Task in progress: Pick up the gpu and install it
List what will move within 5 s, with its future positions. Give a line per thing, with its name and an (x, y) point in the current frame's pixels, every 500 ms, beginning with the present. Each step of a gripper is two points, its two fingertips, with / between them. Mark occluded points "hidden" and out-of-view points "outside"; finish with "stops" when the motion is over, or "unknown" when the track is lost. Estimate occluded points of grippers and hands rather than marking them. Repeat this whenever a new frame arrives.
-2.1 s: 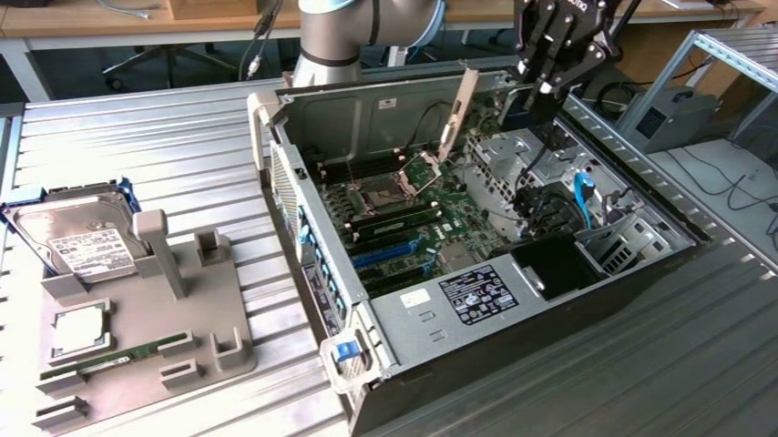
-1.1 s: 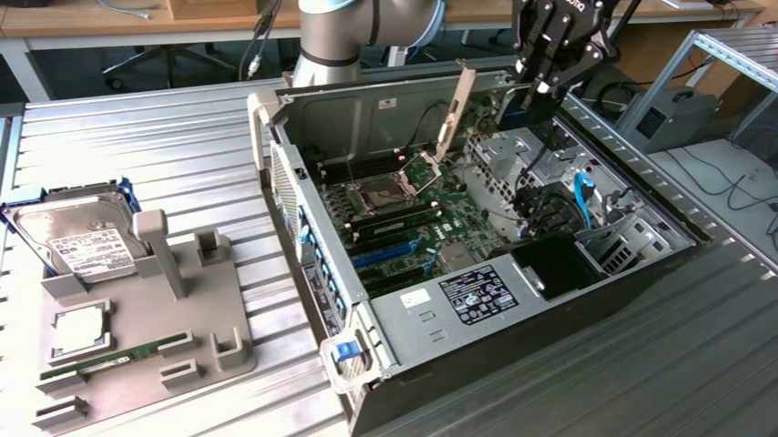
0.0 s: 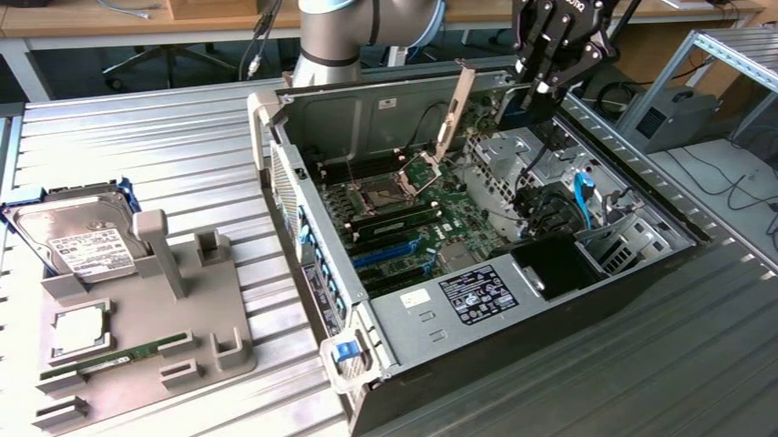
graphics card with metal bracket: (500, 107) (498, 107) (496, 107) (492, 108) (488, 108) (484, 109) (481, 110) (480, 114) (479, 117) (478, 120) (477, 123)
black robot gripper: (531, 103)/(525, 96) (530, 103)/(524, 96) (527, 103)/(521, 96) (524, 104)/(518, 97) (520, 105)/(514, 97) (516, 105)/(510, 98) (514, 107)/(507, 100) (512, 110)/(506, 103) (510, 113)/(504, 106) (509, 116)/(503, 109) (507, 119)/(501, 112)

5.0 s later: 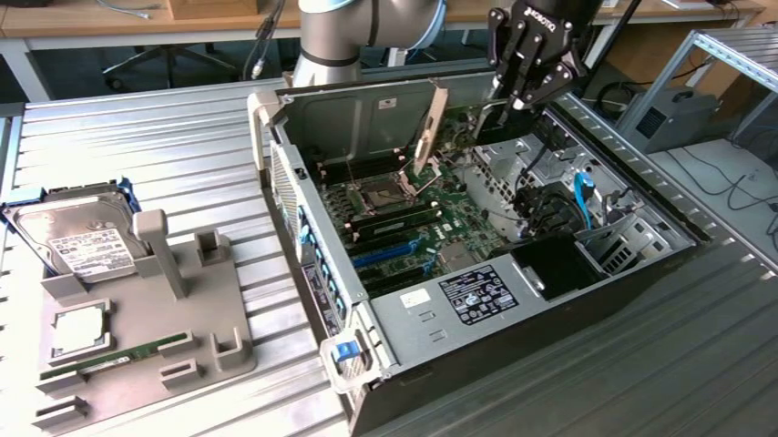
graphics card with metal bracket: (477, 123) (475, 127) (475, 128) (475, 130) (474, 131) (472, 137) (470, 141) (470, 143) (469, 145) stops
black robot gripper: (507, 119)/(501, 112) (504, 124)/(498, 117) (504, 125)/(498, 117) (504, 126)/(498, 119) (503, 127)/(497, 120) (500, 134)/(494, 127) (498, 138)/(492, 131) (497, 141)/(491, 134) (496, 143)/(489, 136) (495, 144)/(489, 137) (492, 148)/(486, 141)

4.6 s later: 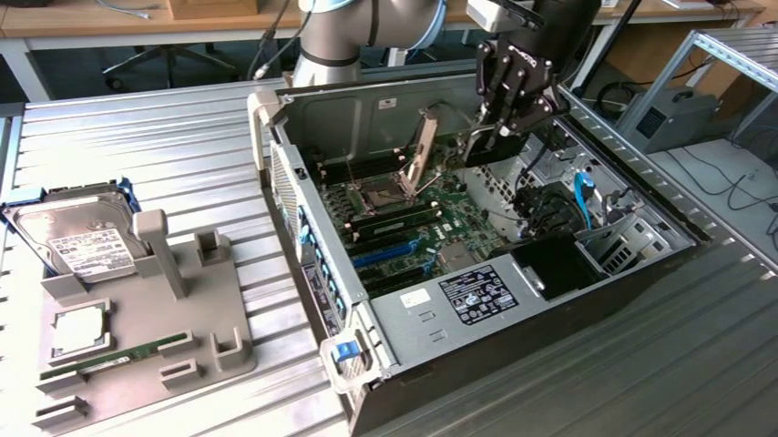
graphics card with metal bracket: (467, 148) (466, 152) (465, 155) (463, 159) (462, 162) (461, 165) (459, 168) (458, 173) (456, 177) (455, 181) (453, 184)
black robot gripper: (494, 146)/(487, 138) (492, 149)/(486, 142) (491, 152)/(485, 145) (490, 155)/(484, 148) (488, 158)/(482, 151) (486, 161)/(480, 154) (485, 165)/(479, 157) (482, 169)/(477, 162) (480, 173)/(475, 166) (478, 177)/(473, 170) (476, 180)/(471, 173)

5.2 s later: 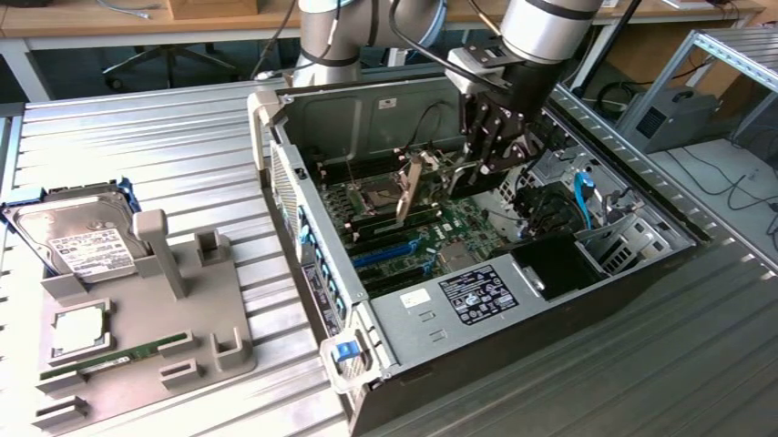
graphics card with metal bracket: (452, 186) (452, 186) (448, 187) (440, 188) (437, 189) (435, 190) (432, 190) (430, 191) (429, 192) (426, 194) (424, 196)
black robot gripper: (475, 182)/(470, 175) (475, 182)/(470, 175) (471, 183)/(466, 176) (463, 185)/(458, 177) (461, 185)/(456, 178) (458, 186)/(454, 179) (456, 187)/(451, 179) (455, 187)/(450, 180) (453, 188)/(449, 181) (450, 190)/(446, 183) (448, 192)/(443, 185)

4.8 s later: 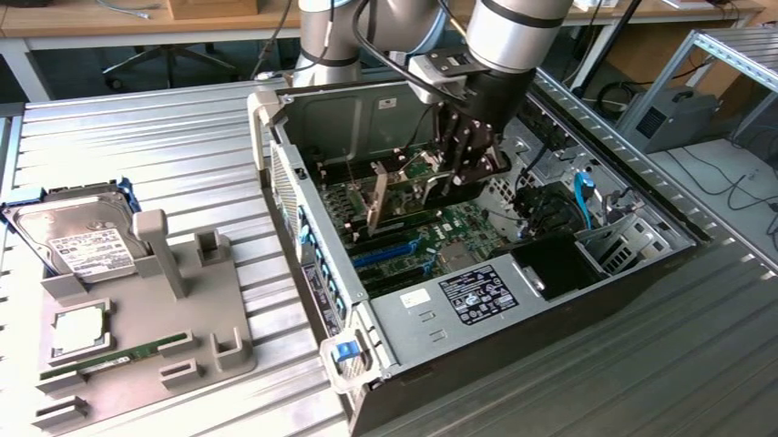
graphics card with metal bracket: (424, 195) (422, 197) (421, 198) (419, 199) (417, 201) (414, 204) (413, 207) (410, 209) stops
black robot gripper: (449, 192)/(444, 185) (447, 193)/(442, 186) (445, 194)/(440, 187) (443, 195)/(438, 188) (441, 198)/(436, 190) (438, 201)/(434, 193) (436, 203)/(431, 196) (433, 206)/(429, 198) stops

